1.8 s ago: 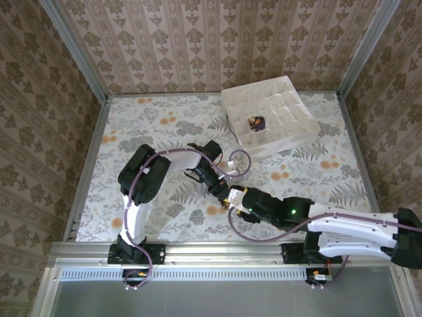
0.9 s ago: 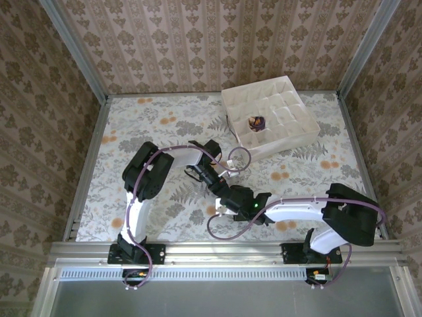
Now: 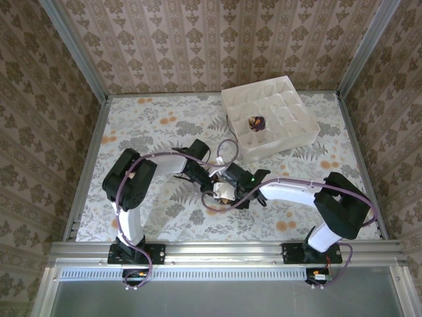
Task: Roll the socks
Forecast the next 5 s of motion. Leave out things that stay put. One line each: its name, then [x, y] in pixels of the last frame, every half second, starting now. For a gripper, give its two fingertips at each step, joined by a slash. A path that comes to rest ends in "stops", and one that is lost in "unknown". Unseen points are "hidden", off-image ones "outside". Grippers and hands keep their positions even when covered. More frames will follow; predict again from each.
brown argyle socks: [223, 195] [226, 196] [228, 197] [232, 198] [234, 200] [236, 202] [236, 203] [237, 205] stops
robot's left gripper: [223, 192]/[224, 196] [207, 183]/[210, 192] [216, 189]/[217, 206] [226, 188]/[225, 205] [221, 193]/[221, 210] [226, 196]/[225, 212] [228, 196]/[226, 213] [227, 204]/[227, 204] [228, 207]/[228, 208] [231, 207]/[231, 208] [233, 206]/[233, 208]
robot's right gripper: [234, 201]/[235, 198] [234, 203]/[235, 201] [235, 204]/[236, 202] [241, 206]/[242, 205] [239, 208]/[240, 206] [238, 209]/[239, 207] [236, 209]/[237, 208] [234, 208]/[237, 207] [241, 187]/[247, 183] [271, 176]/[283, 169] [262, 187]/[272, 176]

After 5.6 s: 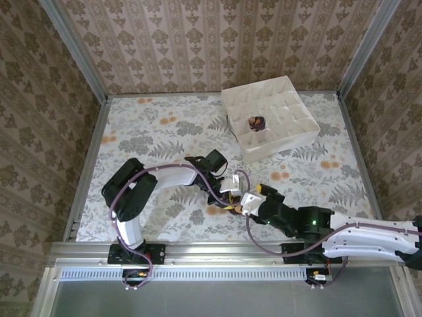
brown argyle socks: [236, 205] [236, 205] [237, 205] [236, 205] hidden hidden hidden [226, 196] [223, 192] [225, 177] [221, 174]
robot's left gripper: [230, 205]/[230, 206] [231, 205]/[231, 206] [232, 206]/[232, 207] [232, 206]/[232, 207] [232, 206]/[232, 207] [232, 207]/[232, 208] [229, 206]/[229, 207] [226, 200]/[226, 202] [214, 179]/[217, 197] [197, 161]/[206, 184] [214, 160]/[219, 185]
robot's right gripper: [250, 203]/[257, 189] [247, 207]/[254, 192] [243, 213]/[247, 199] [242, 217]/[242, 200] [239, 212]/[239, 195] [239, 212]/[237, 196] [236, 204]/[236, 195] [233, 198]/[234, 194] [226, 194]/[227, 190] [233, 182]/[235, 177] [224, 178]/[225, 174]

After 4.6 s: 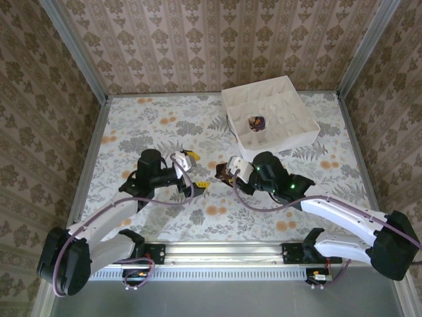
brown argyle socks: [226, 174] [221, 173] [221, 172] [222, 171] [224, 172] [227, 169] [229, 165] [224, 147] [225, 145] [227, 140] [229, 135]
white divided organizer box: [270, 118] [270, 118] [270, 118] [270, 118] [270, 118] [270, 118] [270, 118] [270, 118] [270, 118] [261, 126] [252, 135]
purple rolled socks: [256, 124] [256, 124] [256, 124] [256, 124] [256, 124] [256, 124] [256, 124] [256, 124] [256, 124] [247, 131] [237, 139]
robot's left gripper: [200, 160]/[208, 183] [216, 161]/[220, 184] [222, 162]/[223, 179] [224, 161]/[223, 177] [227, 157]/[226, 173] [228, 160]/[229, 173] [231, 160]/[231, 161] [223, 142]/[224, 144] [226, 141]/[227, 143] [205, 144]/[207, 146] [208, 132]/[210, 134]
robot's right gripper: [230, 178]/[233, 174] [223, 179]/[225, 174] [223, 175]/[225, 171] [223, 172]/[225, 168] [225, 175]/[226, 170] [226, 173]/[227, 168] [228, 169]/[234, 159] [242, 147]/[252, 136] [247, 132]/[258, 129] [217, 156]/[225, 153] [241, 127]/[252, 125]

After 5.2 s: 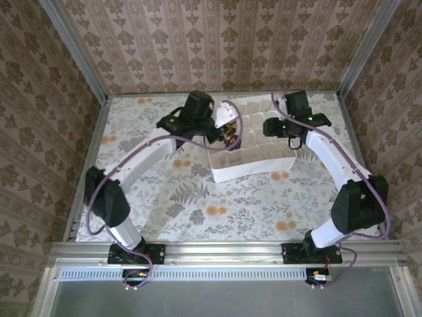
brown argyle socks: [229, 133] [249, 136] stops
robot's left gripper: [226, 125]/[227, 127] [256, 135]/[256, 137] [250, 132]/[251, 133] [248, 132]/[249, 134] [254, 139]/[255, 140] [250, 137]/[253, 146] [245, 113]/[254, 135] [208, 108]/[222, 129] [131, 145]/[155, 149] [121, 162]/[145, 163] [126, 152]/[149, 154]
robot's right gripper: [267, 129]/[280, 129] [289, 146]/[303, 148] [288, 151]/[298, 153] [290, 152]/[294, 152] [289, 152]/[292, 152] [287, 151]/[292, 152] [286, 142]/[295, 143] [297, 129]/[317, 130] [307, 151]/[332, 156] [305, 148]/[328, 155] [293, 142]/[316, 146]

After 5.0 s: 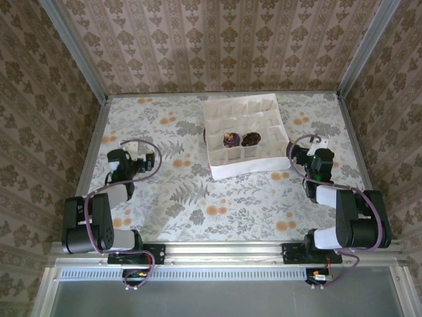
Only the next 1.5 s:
robot's left gripper: [126, 151]/[149, 153] [135, 144]/[157, 148] [132, 149]/[154, 151] [131, 148]/[154, 150]

